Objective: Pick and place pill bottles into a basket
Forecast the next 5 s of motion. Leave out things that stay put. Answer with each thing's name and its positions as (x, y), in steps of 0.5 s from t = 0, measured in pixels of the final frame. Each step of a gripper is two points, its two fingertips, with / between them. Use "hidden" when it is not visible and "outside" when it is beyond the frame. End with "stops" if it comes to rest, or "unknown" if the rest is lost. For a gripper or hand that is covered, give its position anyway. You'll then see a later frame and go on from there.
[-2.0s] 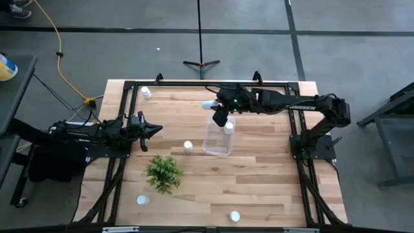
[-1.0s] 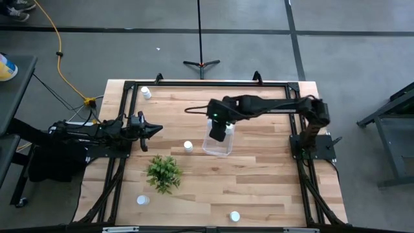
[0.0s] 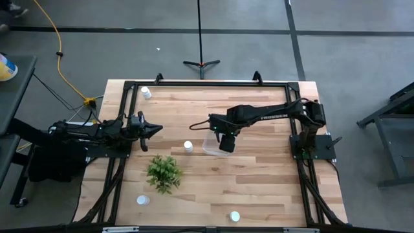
robot's right gripper: (226, 138)/(227, 132) (223, 136)/(224, 130) (224, 134)/(225, 128) (223, 135)/(224, 129) (225, 137)/(226, 131) (227, 138)/(227, 131) (226, 139)/(228, 130) (219, 138)/(220, 128) (218, 152)/(218, 142) (222, 175)/(223, 164) (227, 194)/(228, 183)

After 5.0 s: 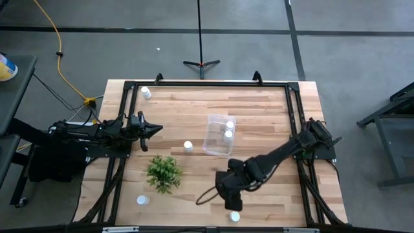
robot's right gripper: (227, 194)/(228, 183) (237, 213)/(235, 201) (237, 221)/(234, 207) (234, 228)/(230, 213) (235, 225)/(231, 212) (235, 224)/(231, 210) (235, 222)/(231, 210) (234, 220)/(232, 212) (233, 219)/(231, 211) (231, 203)/(230, 196) (225, 178)/(225, 171)

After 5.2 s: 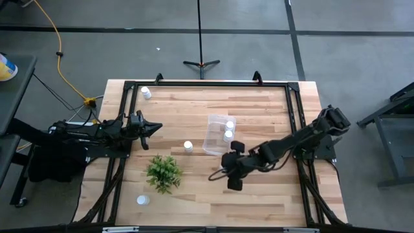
robot's right gripper: (223, 171)/(223, 165) (219, 159)/(220, 152) (217, 145)/(220, 139) (221, 139)/(224, 133) (220, 141)/(223, 136) (223, 144)/(225, 138) (223, 143)/(226, 137) (222, 142)/(225, 137) (223, 145)/(226, 139) stops

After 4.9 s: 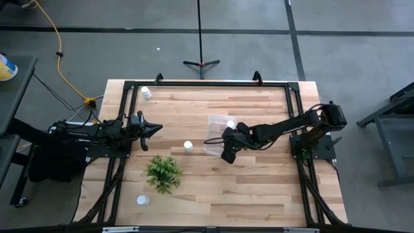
robot's left gripper: (162, 125)/(162, 127) (162, 125)/(162, 127) (162, 125)/(162, 127) (162, 125)/(162, 127) (162, 125)/(162, 126) (162, 124)/(162, 126) (162, 125)/(162, 127) (153, 105)/(153, 111) (160, 97)/(161, 103) (187, 108)/(192, 118) (190, 116)/(195, 124)
robot's right gripper: (223, 147)/(227, 139) (209, 142)/(212, 135) (217, 144)/(217, 142) (243, 138)/(243, 138) (262, 124)/(262, 124) (265, 120)/(265, 120) stops

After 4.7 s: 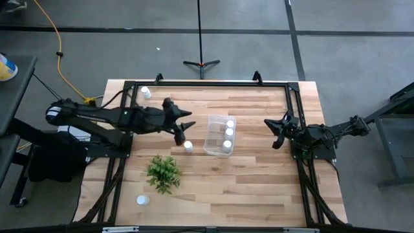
robot's left gripper: (191, 112)/(195, 122) (190, 116)/(195, 124) (192, 133)/(197, 145) (188, 135)/(193, 151) (188, 138)/(192, 152) (188, 140)/(192, 153) (189, 140)/(192, 153) (190, 142)/(191, 151) (191, 141)/(193, 149) (203, 125)/(205, 133) (217, 126)/(218, 135)

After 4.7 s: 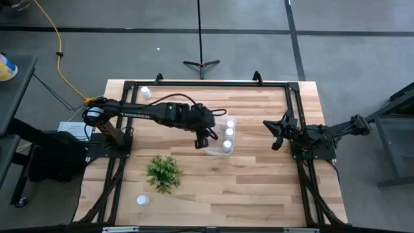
robot's left gripper: (210, 123)/(211, 132) (218, 129)/(219, 138) (220, 136)/(220, 144) (220, 138)/(221, 146) (219, 139)/(219, 147) (219, 135)/(220, 147) (215, 125)/(216, 138) (201, 125)/(202, 137) (183, 143)/(184, 155) (160, 172)/(160, 186) (140, 191)/(141, 205)

